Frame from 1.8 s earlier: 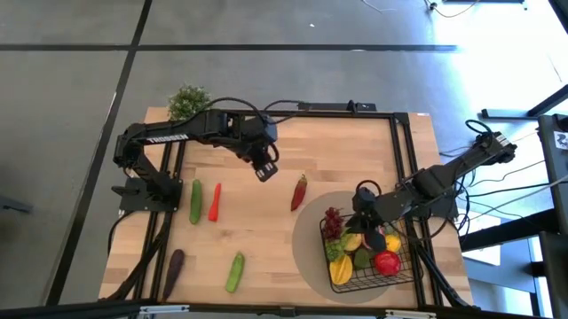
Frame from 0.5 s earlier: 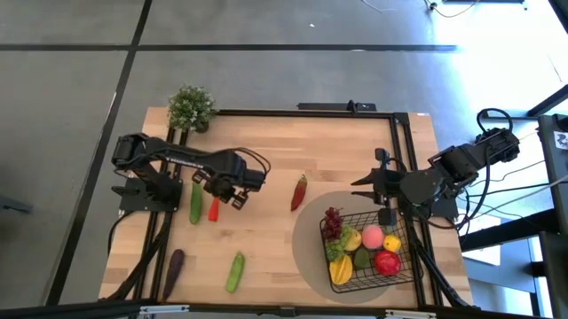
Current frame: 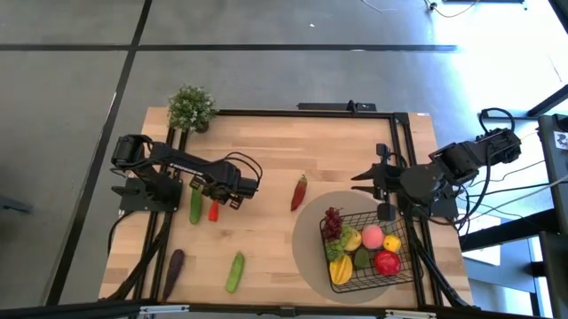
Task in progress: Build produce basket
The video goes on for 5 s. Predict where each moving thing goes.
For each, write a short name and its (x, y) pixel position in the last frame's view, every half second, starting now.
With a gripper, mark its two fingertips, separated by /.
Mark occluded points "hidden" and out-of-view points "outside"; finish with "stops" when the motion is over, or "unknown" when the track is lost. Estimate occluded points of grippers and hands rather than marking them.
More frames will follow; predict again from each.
orange carrot: (215, 204) (214, 203) (211, 203) (229, 201) (262, 183) (291, 175) (308, 176) stops
robot's left gripper: (209, 194)/(214, 196) (208, 195)/(213, 197) (212, 196)/(215, 198) (230, 198)/(230, 198) (270, 180)/(270, 180) (295, 171)/(295, 171) (314, 177)/(314, 177) stops
robot's right gripper: (352, 187)/(352, 180) (351, 184)/(351, 177) (351, 184)/(351, 177) (352, 183)/(352, 177) (353, 183)/(353, 176) (343, 176)/(344, 169) (346, 174)/(347, 167) (330, 174)/(331, 168) (322, 181)/(321, 175) stops

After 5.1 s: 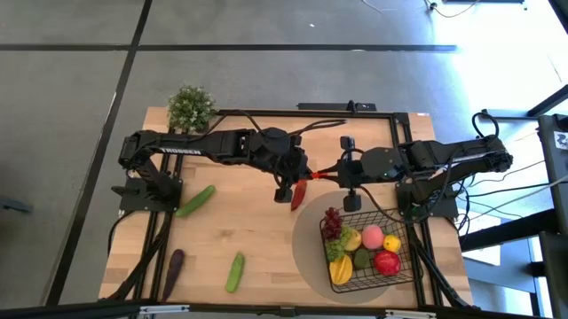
orange carrot: (308, 176) (311, 176) (331, 199) (355, 228) (379, 257) (376, 257) stops
robot's left gripper: (313, 175)/(313, 176) (313, 166)/(313, 173) (307, 163)/(307, 169) (303, 159)/(303, 165) (303, 155)/(303, 161) (302, 150)/(303, 156) (302, 150)/(303, 157) (297, 152)/(297, 158) (267, 160)/(270, 165) (233, 180)/(237, 184) (208, 189)/(212, 193)
robot's right gripper: (320, 177)/(320, 176) (321, 174)/(321, 174) (339, 172)/(339, 172) (375, 206)/(375, 206) (382, 245)/(382, 245) (375, 250)/(375, 250) (376, 249)/(377, 246) (379, 254)/(381, 248) (374, 242)/(376, 235) (367, 226)/(368, 218) (361, 198)/(363, 189)

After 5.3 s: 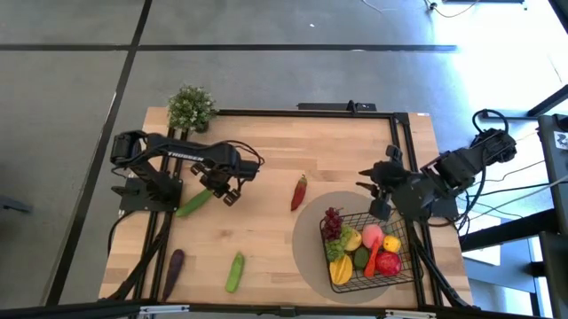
dark green cucumber: (196, 201) (196, 201) (195, 202) (188, 205) (182, 203) (178, 208) (194, 213) stops
robot's left gripper: (205, 190)/(209, 194) (207, 186)/(210, 189) (204, 187)/(208, 191) (202, 191)/(206, 194) (195, 192)/(199, 196) (195, 193)/(198, 196) (216, 191)/(216, 191) (227, 200)/(227, 200) (231, 196)/(231, 196) (237, 192)/(237, 192) (238, 190)/(238, 191)
robot's right gripper: (358, 183)/(360, 174) (355, 180)/(358, 172) (355, 178)/(358, 170) (355, 178)/(357, 170) (355, 178)/(357, 170) (353, 178)/(356, 170) (353, 178)/(356, 169) (349, 177)/(351, 170) (325, 172)/(328, 165) (304, 182)/(304, 175) (303, 177)/(302, 171)

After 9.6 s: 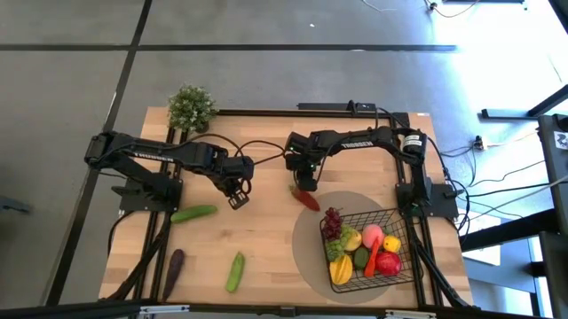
dark red chili pepper: (305, 198) (304, 198) (304, 198) (304, 198) (306, 195) (309, 186) (316, 174) (328, 165) (335, 159) hidden hidden
robot's left gripper: (238, 190)/(238, 190) (238, 188)/(238, 188) (238, 187)/(238, 187) (238, 187)/(238, 187) (238, 187)/(238, 187) (238, 187)/(238, 187) (237, 187)/(237, 187) (236, 180)/(236, 181) (258, 177)/(258, 177) (271, 169)/(271, 169) (285, 173)/(285, 173)
robot's right gripper: (298, 179)/(298, 177) (298, 186)/(298, 185) (286, 194)/(286, 186) (287, 193)/(287, 185) (286, 190)/(287, 187) (287, 188)/(287, 188) (291, 177)/(291, 177) (299, 160)/(299, 160) (317, 149)/(317, 149) (359, 169)/(359, 169) (347, 219)/(347, 219)

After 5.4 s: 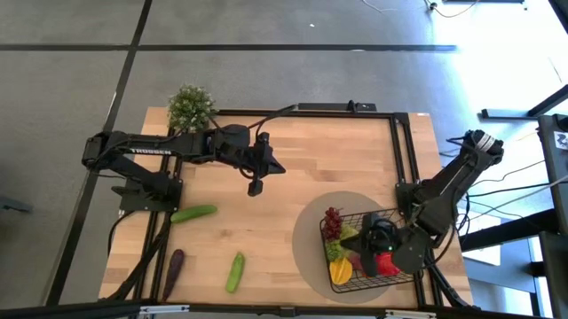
dark red chili pepper: (355, 260) (355, 268) stops
robot's left gripper: (286, 171)/(286, 171) (286, 171)/(286, 171) (286, 170)/(286, 170) (280, 170)/(280, 170) (245, 173)/(245, 173) (217, 184)/(217, 184) (206, 205)/(206, 205) (207, 213)/(207, 213) (209, 211)/(209, 211) (206, 207)/(206, 207) (205, 207)/(205, 211)
robot's right gripper: (341, 243)/(341, 243) (339, 250)/(339, 250) (339, 253)/(340, 252) (339, 260)/(339, 257) (344, 249)/(344, 246) (344, 186)/(345, 182) (335, 164)/(336, 161) (324, 173)/(324, 170) stops

